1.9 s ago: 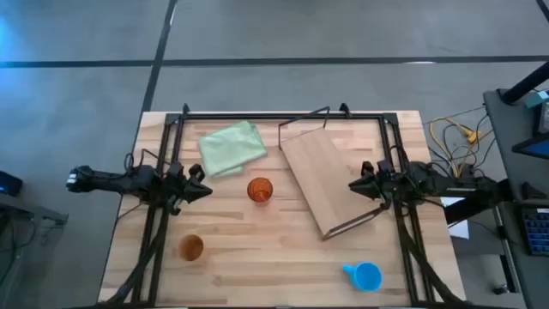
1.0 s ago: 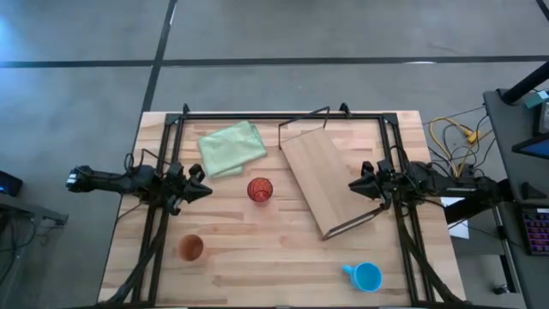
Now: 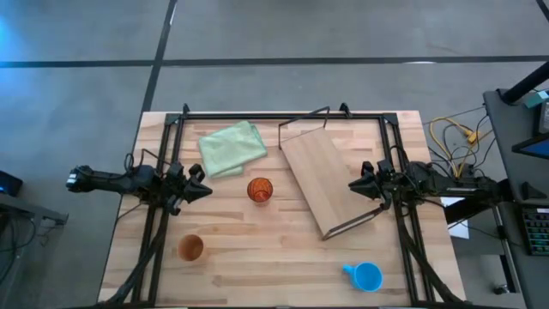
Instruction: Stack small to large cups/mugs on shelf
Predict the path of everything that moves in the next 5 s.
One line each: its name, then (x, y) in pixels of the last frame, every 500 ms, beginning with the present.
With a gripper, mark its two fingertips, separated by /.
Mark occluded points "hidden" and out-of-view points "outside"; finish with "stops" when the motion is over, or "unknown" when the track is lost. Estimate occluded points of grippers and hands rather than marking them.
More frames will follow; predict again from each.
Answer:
brown cup: (190, 248) (190, 248) (190, 248) (190, 248) (190, 248) (190, 248) (190, 248) (190, 248) (192, 245) (202, 243) (234, 215)
robot's left gripper: (213, 193)/(213, 193) (213, 193)/(213, 193) (210, 184)/(210, 184) (203, 193)/(203, 193) (198, 208)/(198, 208) (192, 226)/(192, 226) (188, 230)/(189, 233) (194, 234)/(195, 238) (199, 231)/(199, 235) (203, 234)/(203, 234) (243, 178)/(243, 178)
robot's right gripper: (350, 188)/(349, 185) (350, 188)/(349, 185) (353, 183)/(351, 181) (363, 177)/(361, 175) (369, 169)/(367, 166) (344, 163)/(342, 159) (333, 167)/(332, 163) (337, 165)/(336, 161) (337, 165)/(336, 161) (337, 165)/(336, 161) (332, 151)/(332, 148)

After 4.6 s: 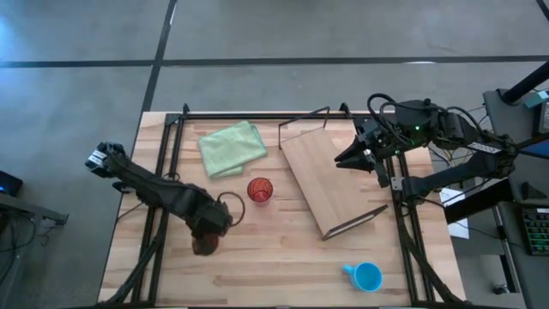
brown cup: (205, 243) (241, 208) (278, 172) (306, 145) stops
robot's left gripper: (209, 230)/(209, 230) (254, 160)/(254, 160) (291, 130)/(291, 130) (297, 136)/(297, 136) (295, 136)/(295, 136) (296, 135)/(296, 135) (293, 134)/(293, 134) (298, 134)/(298, 134) (298, 135)/(298, 135) (299, 134)/(299, 134) (303, 133)/(304, 135)
robot's right gripper: (337, 164)/(335, 161) (332, 150)/(332, 146) (335, 139)/(336, 136) (342, 134)/(344, 130) (351, 129)/(353, 127) (328, 139)/(330, 138) (322, 149)/(324, 148) (325, 146)/(327, 146) (318, 146)/(320, 146) stops

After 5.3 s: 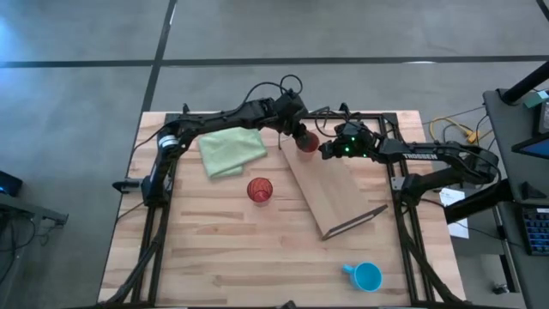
red translucent cup: (260, 191) (260, 191) (260, 191) (260, 191) (260, 191) (260, 191) (262, 192) (284, 184) (305, 177) (310, 181) (311, 181)
robot's left gripper: (307, 128)/(308, 130) (306, 126)/(307, 127) (300, 126)/(301, 127) (265, 166)/(266, 167) (265, 194)/(266, 196) (270, 199)/(271, 200) (270, 201)/(271, 202) (288, 197)/(288, 197) (303, 174)/(303, 174) (306, 188)/(306, 188) (308, 187)/(308, 187)
robot's right gripper: (317, 147)/(319, 147) (320, 143)/(321, 143) (339, 142)/(340, 141) (352, 140)/(352, 138) (347, 143)/(347, 142) (346, 147)/(346, 146) stops

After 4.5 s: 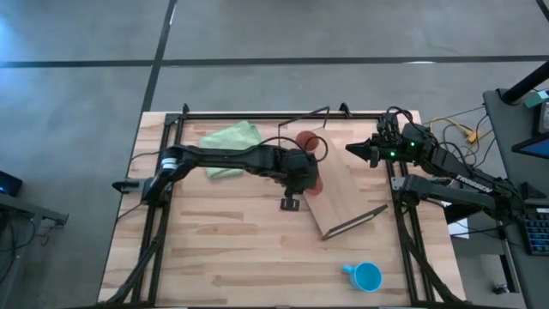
red translucent cup: (310, 181) (311, 181) (311, 180) (312, 179) (313, 175) (315, 173) stops
robot's left gripper: (306, 188)/(306, 188) (308, 187)/(308, 187) (312, 185)/(312, 185) (312, 184)/(312, 186) (319, 180)/(319, 182) (326, 173)/(326, 174) (319, 168)/(319, 168) (323, 172)/(323, 172) (329, 169)/(329, 169) (332, 165)/(332, 165) (323, 169)/(323, 169)

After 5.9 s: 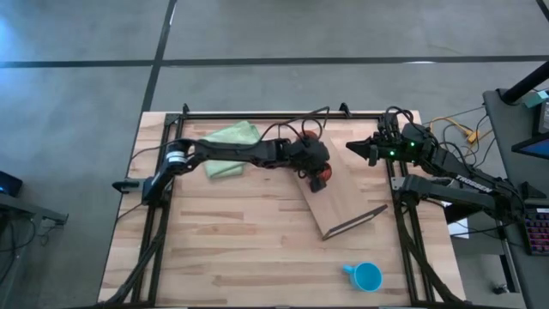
robot's left gripper: (331, 166)/(331, 166) (330, 165)/(330, 165) (311, 198)/(311, 198) (301, 193)/(301, 193) (291, 167)/(291, 167) (285, 161)/(285, 161) (276, 161)/(276, 161) (262, 151)/(262, 151) (257, 150)/(257, 150) stops
robot's right gripper: (346, 145)/(347, 144) (346, 145)/(347, 144) (346, 149)/(346, 148) (382, 177)/(378, 175) (394, 193)/(389, 189) (366, 187)/(363, 182) (347, 159)/(347, 154) (334, 178)/(334, 174) (354, 213)/(355, 209) (377, 240)/(379, 236) (376, 259)/(378, 256)

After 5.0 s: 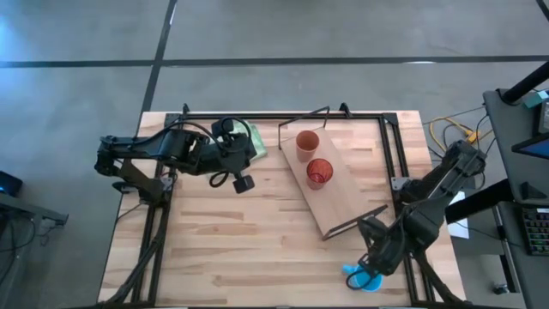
blue mug: (365, 276) (365, 276) (365, 276) (365, 276) (365, 276) (363, 278) (359, 258) (339, 220) (339, 196) (345, 178) (357, 186)
robot's right gripper: (376, 259)/(378, 256) (373, 263)/(376, 261) (374, 263)/(377, 261) (377, 267)/(380, 264) (375, 270)/(377, 268) (375, 272)/(375, 271) (385, 252)/(385, 252) (355, 215)/(355, 215) (350, 181)/(350, 181) (359, 169)/(359, 169) (369, 176)/(369, 176)

